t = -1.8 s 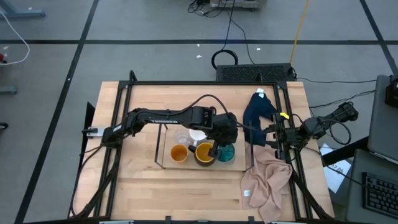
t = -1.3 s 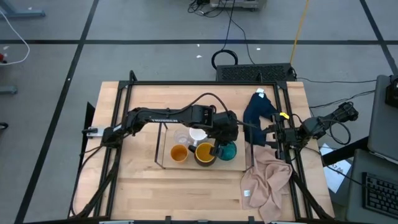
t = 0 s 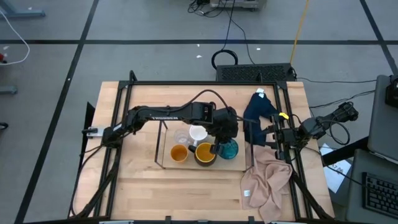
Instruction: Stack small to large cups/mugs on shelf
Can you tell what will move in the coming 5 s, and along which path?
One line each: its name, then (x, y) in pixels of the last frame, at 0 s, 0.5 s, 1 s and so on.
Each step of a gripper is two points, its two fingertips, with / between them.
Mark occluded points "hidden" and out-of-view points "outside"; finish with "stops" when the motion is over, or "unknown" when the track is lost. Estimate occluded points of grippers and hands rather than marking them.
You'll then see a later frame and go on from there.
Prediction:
robot's left gripper: (231, 139)/(230, 141) (231, 137)/(230, 142) (233, 135)/(232, 142) (215, 132)/(213, 141) (168, 132)/(168, 142) (147, 138)/(147, 145) (151, 144)/(149, 152) (155, 131)/(154, 138) (157, 129)/(156, 136) stops
robot's right gripper: (256, 143)/(255, 137) (256, 143)/(255, 137) (256, 142)/(255, 137) (257, 142)/(256, 136) (266, 136)/(265, 130) (267, 135)/(266, 129) (265, 131)/(264, 125) (260, 132)/(260, 126) (259, 133)/(259, 127) (260, 132)/(259, 126) (277, 136)/(275, 130)

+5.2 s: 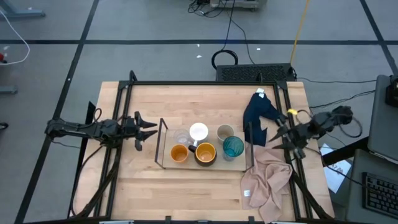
robot's right gripper: (273, 147)/(270, 141) (263, 154)/(260, 149) (253, 141)/(252, 136) (248, 133)/(248, 128) (248, 132)/(248, 127) (248, 128)/(249, 124) stops

